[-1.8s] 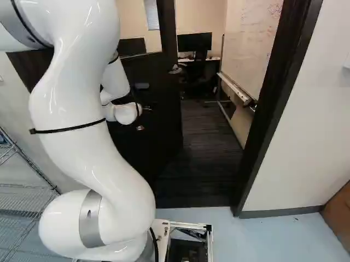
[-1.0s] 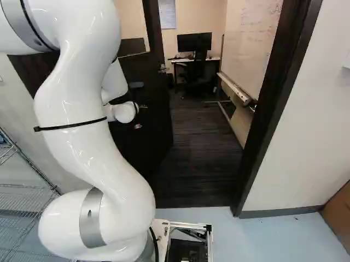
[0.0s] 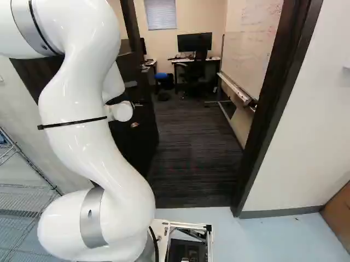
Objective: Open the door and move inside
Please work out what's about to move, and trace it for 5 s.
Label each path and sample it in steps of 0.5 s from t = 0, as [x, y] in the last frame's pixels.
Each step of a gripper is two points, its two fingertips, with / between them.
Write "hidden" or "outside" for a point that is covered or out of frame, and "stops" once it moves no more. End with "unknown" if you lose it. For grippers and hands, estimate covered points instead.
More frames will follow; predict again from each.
black two-finger gripper: [126, 95]/[144, 97] [125, 94]/[143, 96] [127, 94]/[146, 97] [131, 95]/[151, 98] [135, 96]/[155, 99] [138, 97]/[158, 101] [141, 100]/[162, 104] [143, 105]/[167, 109] [146, 111]/[171, 115] [147, 116]/[174, 121] [147, 118]/[174, 123]

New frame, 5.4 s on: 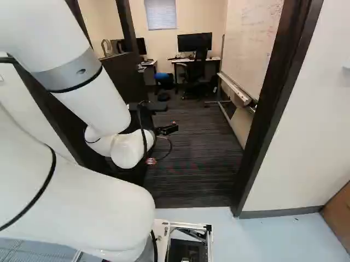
dark wooden door with window: [112, 78] [112, 79] [107, 81] [100, 84] [92, 88] [87, 94] [79, 102] [67, 113] [51, 125] [37, 139] [28, 154]

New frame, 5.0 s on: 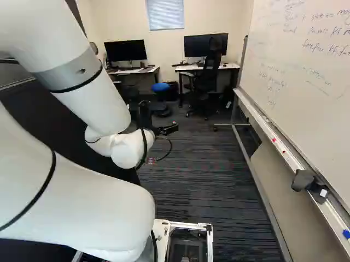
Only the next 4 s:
dark wooden door with window: [28, 154] [23, 176] [19, 194] [16, 211] [12, 228] [9, 244] [5, 254] [2, 259] hidden

